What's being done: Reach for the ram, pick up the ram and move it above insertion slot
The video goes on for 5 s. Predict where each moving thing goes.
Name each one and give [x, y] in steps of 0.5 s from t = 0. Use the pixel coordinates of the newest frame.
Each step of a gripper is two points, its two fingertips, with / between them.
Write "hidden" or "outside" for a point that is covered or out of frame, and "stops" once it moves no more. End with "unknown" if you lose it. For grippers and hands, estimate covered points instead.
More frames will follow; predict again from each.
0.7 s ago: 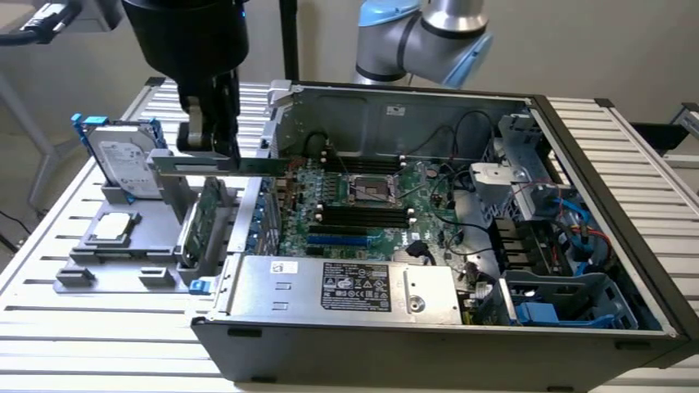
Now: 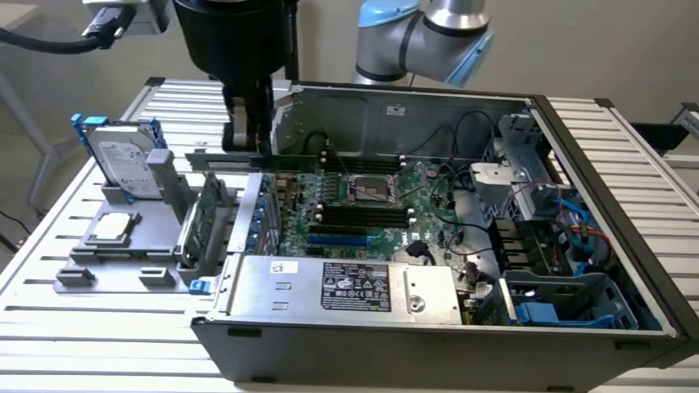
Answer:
green RAM stick: [252, 163] [274, 162] [295, 160] [316, 158] [327, 152] [338, 145] [348, 138] [356, 135] [363, 134] [369, 133] [372, 132]
gripper: [262, 161]/[262, 164] [285, 161]/[285, 163] [307, 160]/[307, 163] [326, 157]/[327, 159] [341, 152]/[341, 154] [351, 145]/[351, 147] [360, 138]/[360, 140] [369, 133]/[370, 135] [378, 131]/[379, 133] stops

